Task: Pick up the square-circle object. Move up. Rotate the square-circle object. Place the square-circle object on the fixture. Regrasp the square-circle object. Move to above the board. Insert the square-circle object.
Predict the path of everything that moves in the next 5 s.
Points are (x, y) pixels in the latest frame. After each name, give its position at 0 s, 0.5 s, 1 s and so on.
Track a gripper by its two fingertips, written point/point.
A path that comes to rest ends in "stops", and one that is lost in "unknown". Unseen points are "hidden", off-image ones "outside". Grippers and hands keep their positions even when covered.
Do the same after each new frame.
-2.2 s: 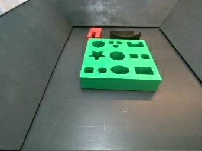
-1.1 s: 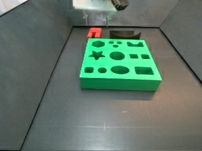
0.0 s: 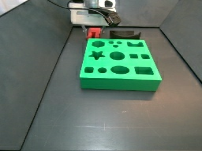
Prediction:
red square-circle peg: (94, 34) (93, 34) (93, 32) (92, 26) (90, 18) (90, 14) (93, 15) (95, 16) (96, 16) (95, 17) (94, 17)
gripper: (98, 38)/(91, 38) (97, 38)/(90, 38) (97, 38)/(89, 38) (97, 29)/(90, 29) (95, 21)/(87, 21) (94, 19)/(86, 18) (94, 19)/(87, 18) (93, 20)/(88, 17) (91, 20)/(89, 17) (90, 20)/(91, 17) (89, 20)/(92, 17)

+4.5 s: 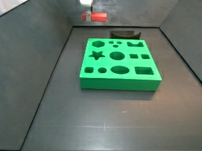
red square-circle peg: (95, 17) (94, 17) (94, 18) (93, 18) (90, 19) (89, 21) (89, 31) (89, 38) (89, 39) stops
gripper: (90, 20)/(91, 17) (89, 20)/(92, 17) (87, 19)/(93, 18) (87, 19)/(94, 18) (86, 18)/(94, 18) (86, 20)/(94, 20) (86, 30)/(94, 30) (84, 38)/(98, 38) (82, 31)/(99, 31) (81, 20)/(100, 20) (81, 19)/(99, 18)

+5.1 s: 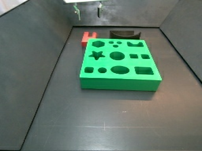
gripper: (81, 20)/(99, 18) (83, 21)/(97, 17) (85, 22)/(95, 16) (88, 22)/(92, 16) (92, 22)/(89, 16) (95, 22)/(86, 16) (97, 21)/(84, 17) (99, 20)/(82, 18) (99, 19)/(81, 19) (99, 24)/(81, 24) (98, 34)/(82, 33)

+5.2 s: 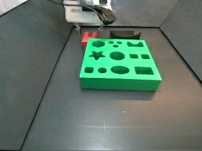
red square-circle peg: (89, 39) (89, 38) (89, 28) (88, 16) (87, 3) (96, 2) (107, 3) (117, 4) (123, 0) (127, 0) (127, 5)
gripper: (99, 37)/(82, 36) (95, 37)/(87, 36) (95, 28)/(87, 27) (95, 17)/(86, 17) (94, 3)/(85, 3) (102, 2)/(92, 3) (113, 4)/(103, 5) (121, 5)/(111, 6) (126, 2)/(117, 2) (131, 2)/(122, 2) (130, 12)/(121, 12)

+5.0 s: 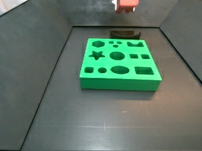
red square-circle peg: (127, 5) (125, 23) (125, 32) (125, 34) stops
gripper: (130, 12)/(121, 12) (128, 29)/(120, 29) (128, 38)/(120, 38) (134, 37)/(116, 36) (136, 24)/(118, 24) (140, 13)/(120, 12) (145, 1)/outside (144, 2)/outside (143, 1)/outside outside outside

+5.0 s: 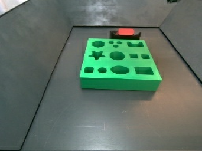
red square-circle peg: (125, 34) (125, 34) (125, 34) (125, 34) (123, 34) (123, 34) (123, 27) (125, 13) hidden hidden hidden
gripper: outside outside (137, 8)/(116, 7) (134, 22)/(115, 23) (133, 32)/(115, 33) (133, 33)/(115, 33) (128, 28)/(120, 28) (129, 13)/(121, 13) outside outside outside

